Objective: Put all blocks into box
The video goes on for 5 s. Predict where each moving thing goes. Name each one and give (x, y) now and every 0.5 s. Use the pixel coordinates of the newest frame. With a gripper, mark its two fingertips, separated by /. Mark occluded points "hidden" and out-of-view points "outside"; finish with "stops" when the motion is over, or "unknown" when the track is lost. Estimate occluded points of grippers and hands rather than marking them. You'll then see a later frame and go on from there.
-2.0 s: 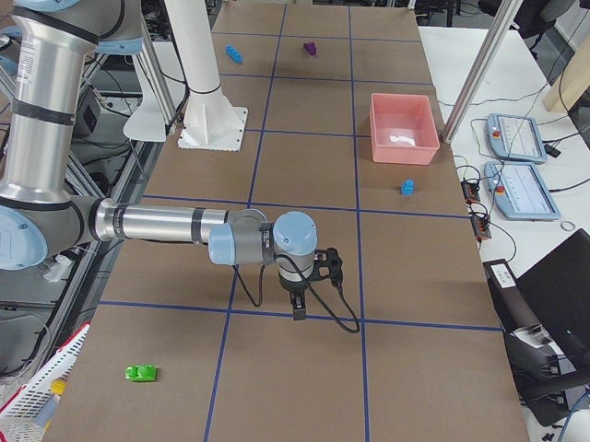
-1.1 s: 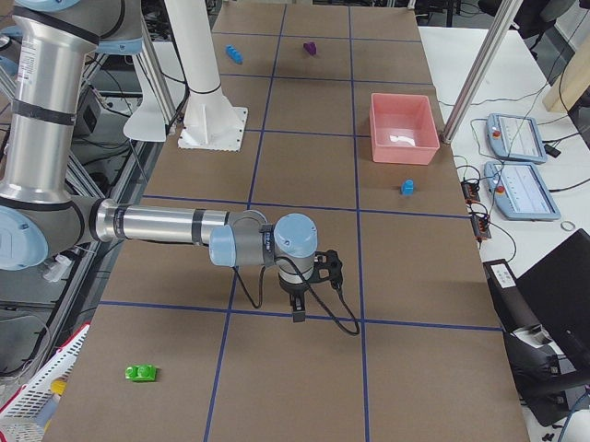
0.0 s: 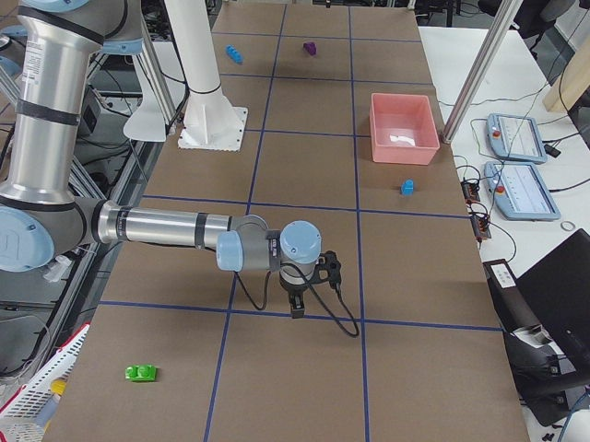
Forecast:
orange block: hidden hidden (300, 256) (313, 232) (329, 203) (346, 174) (362, 154) (378, 136) (395, 118) (389, 128) (384, 135)
purple block: (310, 48) (310, 48) (310, 48) (310, 48) (310, 48) (310, 48) (311, 50) (313, 52) (315, 54) (332, 61) (350, 75)
robot's left gripper: (331, 7)/(327, 12) (331, 11)/(326, 15) (332, 12)/(328, 17) (331, 21)/(326, 26) (324, 30)/(317, 36) (317, 41)/(307, 46) (319, 43)/(307, 48) (317, 48)/(307, 52) (320, 55)/(316, 57) (346, 65)/(342, 68) (374, 77)/(372, 80)
robot's right gripper: (293, 269)/(299, 298) (309, 242)/(311, 269) (308, 241)/(308, 264) (309, 246)/(309, 263) (311, 234)/(311, 243) (347, 183)/(346, 191) (383, 137)/(382, 143) (402, 117)/(399, 122) (407, 113)/(404, 119) (412, 113)/(407, 121) (419, 122)/(412, 138)

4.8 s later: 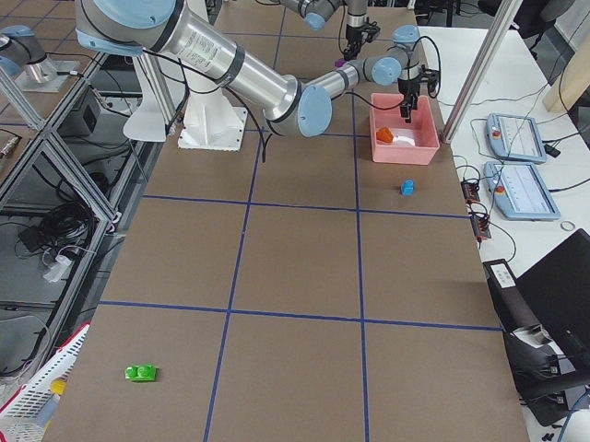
purple block: (342, 64) (358, 87) (375, 110) (386, 126) stops
green block: (141, 373) (141, 373) (141, 373) (141, 373) (141, 373) (141, 373) (142, 373) (143, 372) (145, 371) (191, 335) (271, 270)
robot's left gripper: (358, 68)/(355, 71) (387, 87)/(386, 90) (399, 96)/(398, 101) (401, 86)/(401, 96) (381, 70)/(382, 80) (351, 62)/(349, 71) (338, 61)/(335, 70) (325, 57)/(321, 66) (305, 52)/(301, 62) (284, 49)/(277, 59) (275, 46)/(265, 55)
robot's right gripper: (416, 112)/(410, 125) (419, 140)/(412, 159) (392, 190)/(385, 214) (308, 256)/(302, 284) (213, 309)/(204, 341) (149, 339)/(136, 373) (134, 356)/(122, 391) (141, 356)/(130, 388) (142, 358)/(136, 375) (187, 335)/(184, 347) (278, 272)/(276, 284)

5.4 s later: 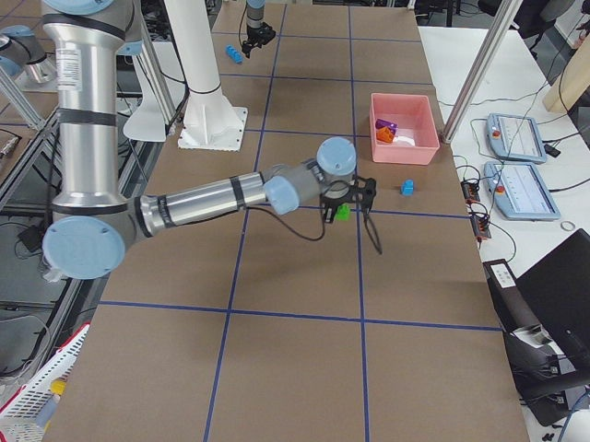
green block: (342, 212) (374, 149) (397, 111) (404, 116) (406, 127) (409, 139) (410, 144) (410, 144) (410, 144) hidden hidden
long blue block: (234, 54) (234, 54) (234, 54) hidden hidden (234, 54) (236, 56) (240, 59) (245, 62) (282, 70) (325, 77)
robot's left gripper: (259, 51)/(248, 60) (249, 55)/(237, 63) (245, 53)/(233, 61) (243, 51)/(230, 59) (242, 53)/(230, 62) (241, 57)/(231, 64) (240, 59)/(233, 63) (241, 60)/(237, 63) (251, 63)/(247, 66) (294, 72)/(291, 75) (344, 68)/(342, 70)
robot's right gripper: (338, 199)/(335, 209) (372, 128)/(369, 135) (395, 106)/(392, 112) (397, 112)/(393, 118) (398, 108)/(391, 121) (410, 102)/(402, 119) (418, 123)/(411, 141) (417, 131)/(411, 149) (419, 147)/(412, 165) (416, 167)/(410, 183) (409, 180)/(403, 196)

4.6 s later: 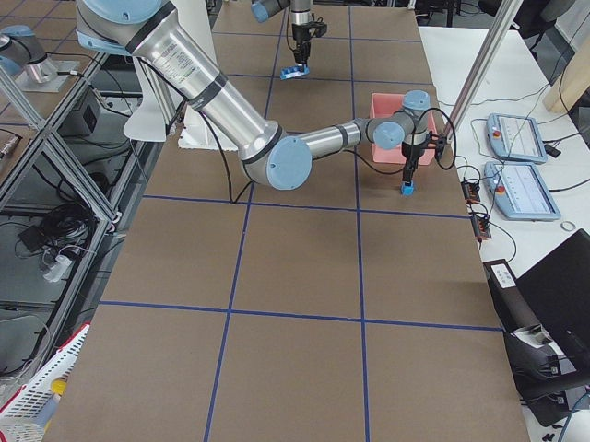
long blue block: (294, 72) (335, 79) (377, 86) (406, 95) (406, 110) (406, 120) stops
small blue block: (407, 188) (407, 188) (407, 189) (412, 181) (427, 154) (436, 136) hidden hidden hidden hidden hidden
robot's left gripper: (307, 71)/(304, 74) (357, 65)/(355, 68) (400, 75)/(400, 79) (418, 87)/(418, 91) (419, 80)/(418, 91) (409, 54)/(408, 62) (397, 26)/(394, 33) (383, 13)/(378, 21) (362, 3)/(357, 11) outside/(331, 3) outside/(324, 3)
robot's right gripper: (413, 170)/(408, 186) (408, 182)/(402, 198) (405, 185)/(402, 198) (409, 184)/(407, 190) (432, 150)/(430, 156) (421, 124)/(419, 130) (408, 115)/(404, 130) (399, 137)/(396, 156) (372, 198)/(374, 220) (336, 249)/(338, 278) (319, 268)/(320, 300)

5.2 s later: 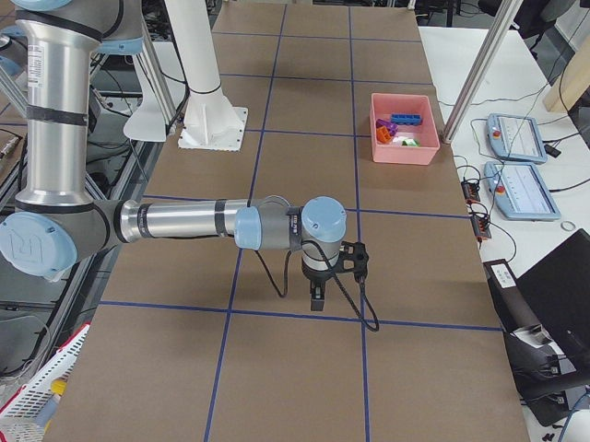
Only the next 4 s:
robot's right gripper: (316, 272)/(316, 304) (314, 274)/(313, 307) (307, 269)/(304, 303) (310, 264)/(308, 297) (311, 271)/(310, 304) (309, 274)/(308, 305) (311, 271)/(312, 302) stops

